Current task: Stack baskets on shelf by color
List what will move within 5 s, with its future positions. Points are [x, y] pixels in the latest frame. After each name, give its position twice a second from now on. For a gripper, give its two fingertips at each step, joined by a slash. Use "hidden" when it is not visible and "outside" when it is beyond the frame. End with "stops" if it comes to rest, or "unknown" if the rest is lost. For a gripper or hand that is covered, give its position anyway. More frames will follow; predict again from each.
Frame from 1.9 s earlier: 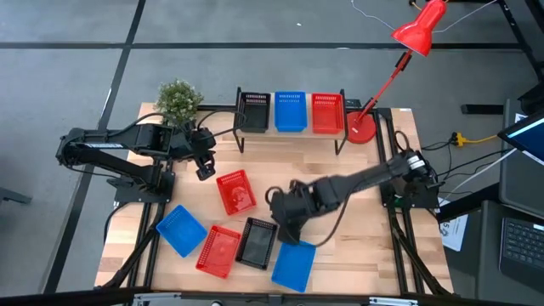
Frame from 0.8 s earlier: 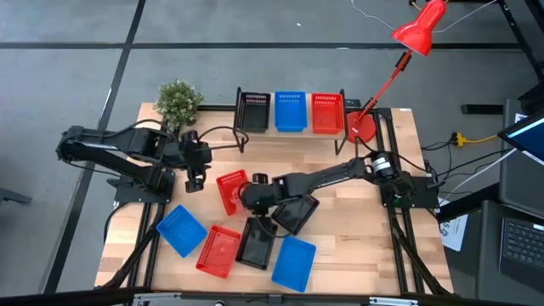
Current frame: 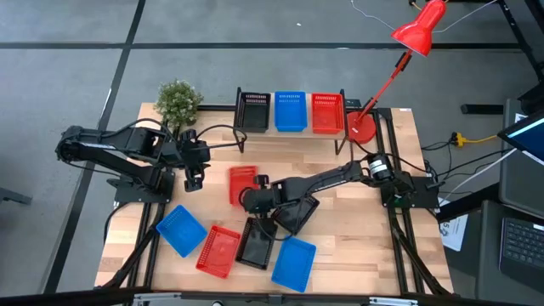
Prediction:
red plastic basket: [244, 186] [280, 145] [328, 104] [334, 101] [332, 103] [330, 105] [328, 110] stops
blue plastic basket: [182, 230] [182, 230] [182, 230] [182, 230] [182, 230] [182, 230] [182, 230] [182, 230] [182, 230] [182, 230] [238, 189]
robot's left gripper: [211, 160]/[212, 165] [211, 160]/[212, 165] [211, 156]/[212, 161] [218, 153]/[219, 158] [218, 152]/[219, 157] [219, 152]/[220, 157] [219, 152]/[220, 157] [219, 152]/[220, 157] [207, 216]/[208, 220] [189, 227]/[192, 231] [252, 186]/[254, 190]
robot's right gripper: [252, 206]/[251, 205] [279, 182]/[279, 182] [339, 116]/[339, 116] [337, 123]/[337, 123] [337, 122]/[337, 122] [337, 123]/[337, 123] [336, 124]/[336, 120] [336, 119]/[337, 114] [335, 154]/[335, 150] [333, 179]/[334, 175] [334, 192]/[334, 187]

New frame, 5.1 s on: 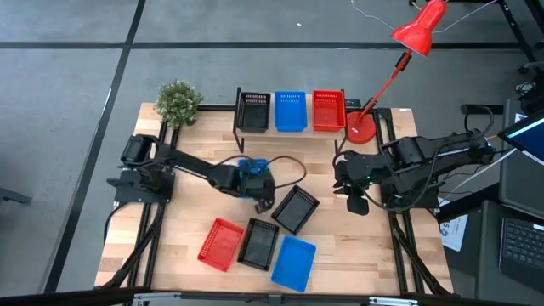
blue plastic basket: [252, 178] [258, 177] [258, 177] [257, 177] [255, 177] [253, 177] [270, 132] [286, 96] [291, 102] stops
robot's left gripper: [266, 184]/[268, 188] [235, 181]/[236, 186] [211, 176]/[212, 182] [205, 181]/[206, 186] [203, 179]/[204, 184] [214, 186]/[214, 192] [215, 177]/[215, 183] stops
robot's right gripper: [335, 193]/[335, 188] [307, 197]/[307, 191] [256, 200]/[256, 195] [253, 198]/[253, 194] [261, 196]/[261, 193] [259, 202]/[259, 202] [282, 144]/[282, 144] [293, 110]/[293, 110] [296, 120]/[296, 120] [295, 122]/[295, 122] [293, 128]/[293, 123]

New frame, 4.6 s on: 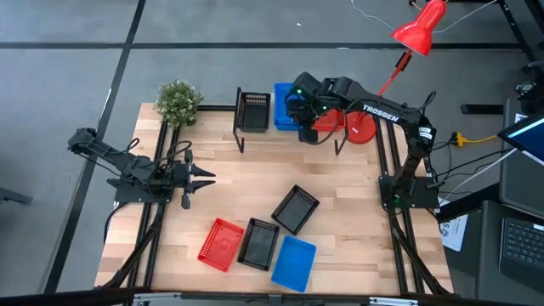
blue plastic basket: [294, 264] [294, 264] [294, 264] [294, 264] [296, 261] [301, 242] [302, 227] [301, 222] stops
black plastic basket: [295, 209] [295, 209] [295, 209] [295, 209] [295, 209] [293, 195] [292, 185] stops
robot's right gripper: [295, 123]/[295, 122] [293, 130]/[293, 124] [300, 185]/[300, 180] [290, 254]/[290, 248] [289, 264]/[290, 259] [300, 236]/[301, 231] [293, 213]/[295, 207] [306, 252]/[306, 245] [309, 252]/[308, 245] [309, 245]/[308, 239] [314, 243]/[313, 237]

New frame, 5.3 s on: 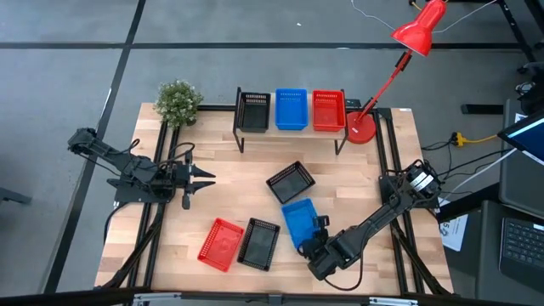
blue plastic basket: [303, 224] [298, 224] [296, 127] [291, 101] [291, 100] [292, 102] [292, 108] stops
robot's left gripper: [216, 177]/[216, 182] [216, 177]/[216, 182] [216, 177]/[216, 182] [216, 177]/[216, 182] [216, 176]/[216, 181] [216, 176]/[216, 181] [216, 176]/[216, 181] [216, 176]/[216, 181] [216, 179]/[216, 184] [231, 194]/[230, 198] [263, 184]/[261, 188]
robot's right gripper: [313, 244]/[312, 239] [301, 247]/[301, 247] [297, 151]/[297, 151] [297, 123]/[297, 123] [294, 122]/[294, 122] [295, 121]/[295, 121] [295, 124]/[295, 119] [288, 135]/[290, 129] [269, 188]/[272, 182] [321, 195]/[323, 190] [347, 191]/[350, 187]

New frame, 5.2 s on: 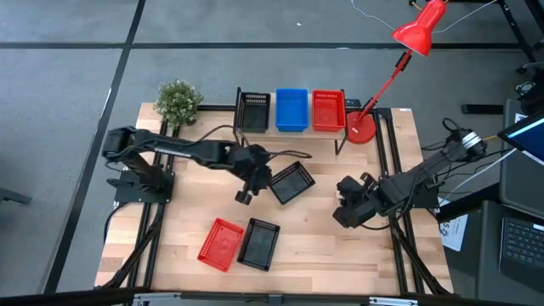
black plastic basket: [291, 182] [289, 182] [288, 181] [286, 181] [275, 154] [263, 128] [254, 107] [254, 108] stops
robot's left gripper: [270, 184]/[268, 188] [274, 189]/[270, 195] [277, 187]/[273, 193] [272, 191]/[271, 193] [265, 194]/[265, 194] [251, 124]/[251, 124] [245, 126]/[245, 126] [247, 125]/[247, 126] [249, 124]/[249, 129] [260, 189]/[258, 194] [274, 245]/[272, 250]
robot's right gripper: [340, 199]/[343, 195] [332, 212]/[334, 208] stops

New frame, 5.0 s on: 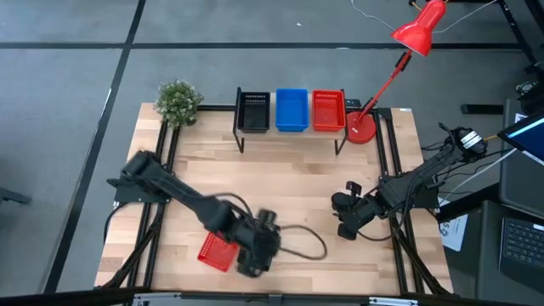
black plastic basket: [258, 244] [258, 244] [259, 241] [260, 240] [261, 219] [256, 135] [256, 113] [254, 104] [254, 110] stops
robot's left gripper: [274, 245]/[272, 250] [263, 268]/[262, 276] [262, 266]/[261, 276] [257, 259]/[256, 267] [266, 252]/[266, 252] [255, 159]/[255, 159] [253, 120]/[253, 120] [255, 119]/[255, 119] [255, 119]/[255, 120] [256, 116]/[256, 120] [249, 121]/[249, 125]

